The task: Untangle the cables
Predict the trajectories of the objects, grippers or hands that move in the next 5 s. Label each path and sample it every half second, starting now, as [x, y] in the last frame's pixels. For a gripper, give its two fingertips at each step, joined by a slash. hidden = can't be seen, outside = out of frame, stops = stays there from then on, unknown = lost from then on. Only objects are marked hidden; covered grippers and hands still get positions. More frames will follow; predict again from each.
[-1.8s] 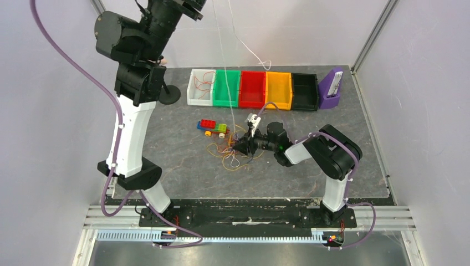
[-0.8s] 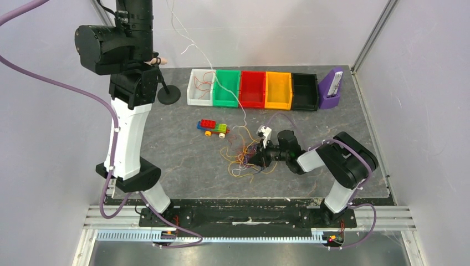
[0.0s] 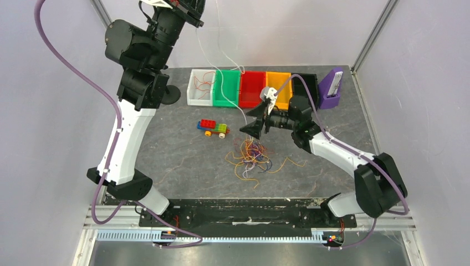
white cable: [227, 74] [242, 92] [245, 109] [247, 114] [249, 118] [251, 124] [253, 127] [253, 121] stops
robot's left gripper: outside [234, 35]/[234, 35] [248, 102]/[248, 102] [252, 91]/[252, 91] [254, 104]/[254, 104] [257, 110]/[258, 111] [264, 112]/[264, 113] [264, 106]/[266, 110] [261, 104]/[264, 110] [262, 106]/[263, 108] [257, 101]/[260, 106]
robot's right gripper: [240, 129]/[246, 114] [248, 100]/[248, 99] [256, 89]/[256, 88] [255, 105]/[255, 104] [256, 105]/[256, 104] [257, 104]/[257, 104] [256, 103]/[256, 103] [256, 105]/[256, 105] [257, 105]/[257, 105] [257, 104]/[257, 104] [261, 100]/[261, 99]

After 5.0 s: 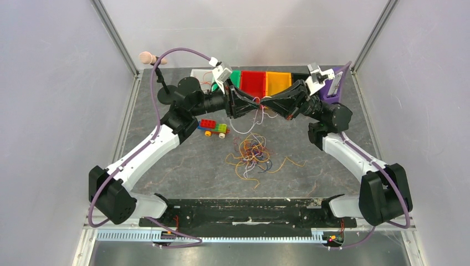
white cable: [253, 118] [254, 120] [255, 122] [256, 122] [249, 107] [248, 100] [250, 99] [252, 99] [254, 99] [253, 92] [250, 79]
robot's left gripper: [257, 100]/[260, 105] [259, 104]/[262, 112] [257, 107]/[259, 115] [264, 112]/[264, 112] [253, 93]/[253, 93] [254, 86]/[254, 86] [255, 85]/[255, 85] [258, 82]/[258, 82] [259, 78]/[259, 78] [257, 65]/[257, 65] [243, 52]/[243, 52]
robot's right gripper: [260, 100]/[260, 100] [259, 101]/[259, 100] [260, 101]/[260, 101] [257, 102]/[257, 101] [262, 112]/[262, 101] [254, 86]/[267, 64] [245, 90]/[258, 67] [249, 102]/[257, 79] [241, 93]/[242, 89] [243, 99]/[243, 98] [252, 106]/[254, 101]

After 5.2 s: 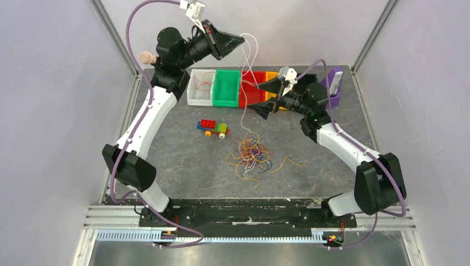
white cable: [249, 72] [254, 64] [212, 34] [220, 30] [233, 40] [240, 43] [245, 45] [249, 48] [251, 60] [253, 75] [254, 84]
robot's left gripper: [242, 37]/[242, 37] [246, 25]/[246, 25] outside outside outside outside outside outside [257, 31]/[257, 31] [258, 50]/[258, 50] [254, 75]/[254, 75]
robot's right gripper: [248, 105]/[256, 87] [252, 104]/[262, 85] [252, 145]/[261, 136] [255, 140]/[264, 129] [265, 122]/[277, 111] [267, 120]/[279, 110] [268, 119]/[280, 109] [269, 118]/[280, 109] [270, 117]/[282, 109] [273, 116]/[285, 108] [275, 116]/[287, 108]

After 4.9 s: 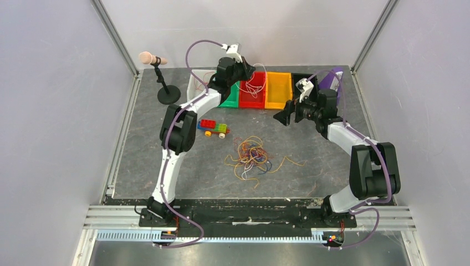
robot's left gripper: [256, 68]/[256, 68] [257, 78]/[257, 78] [253, 81]/[259, 84] [246, 52]/[258, 58] [228, 69]/[239, 68] [236, 79]/[242, 79] [246, 80]/[246, 80] [249, 80]/[249, 80] [253, 87]/[253, 87] [256, 88]/[256, 88] [224, 57]/[233, 56]
robot's right gripper: [274, 116]/[286, 108] [275, 117]/[288, 109] [276, 117]/[288, 110] [275, 106]/[286, 101] [272, 86]/[282, 84] [273, 85]/[276, 84] [270, 80]/[274, 80] [274, 81]/[283, 81] [273, 83]/[280, 83] [274, 82]/[274, 82] [256, 78]/[257, 78]

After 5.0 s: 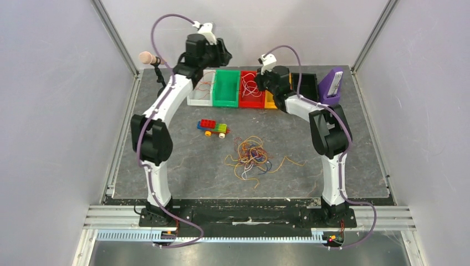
robot's left gripper: [223, 56]/[232, 56] [211, 61]/[221, 60] [208, 72]/[217, 70] [204, 71]/[214, 69] [207, 77]/[213, 83] [210, 89]/[212, 93] [204, 98]/[205, 100] [204, 72]/[206, 83] [210, 84]/[210, 91] [209, 93]/[209, 93] [199, 95]/[199, 95]
robot's right gripper: [256, 78]/[256, 78] [251, 86]/[251, 85] [251, 93]/[252, 92] [248, 82]/[255, 76] [250, 81]/[263, 72] [264, 78]/[279, 70] [267, 83]/[281, 76] [267, 85]/[281, 78] stops

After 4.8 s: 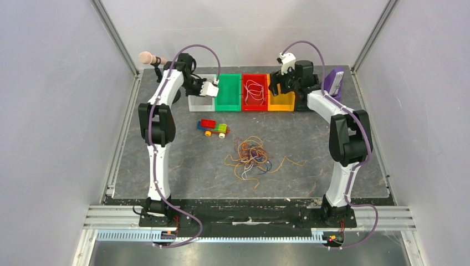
robot's left gripper: [202, 95]/[202, 95] [201, 102]/[201, 102] [205, 95]/[200, 107] [202, 70]/[205, 85] [219, 103]/[228, 114] [230, 158]/[232, 166] [235, 160]/[234, 167] [234, 160]/[234, 163] [234, 159]/[233, 164] [235, 156]/[233, 163] [236, 150]/[234, 158]
robot's right gripper: [270, 87]/[283, 81] [269, 88]/[282, 81] [268, 89]/[282, 82] [269, 94]/[282, 84] [278, 148]/[283, 137] [275, 163]/[278, 150] [262, 159]/[265, 147] [257, 159]/[261, 147] stops

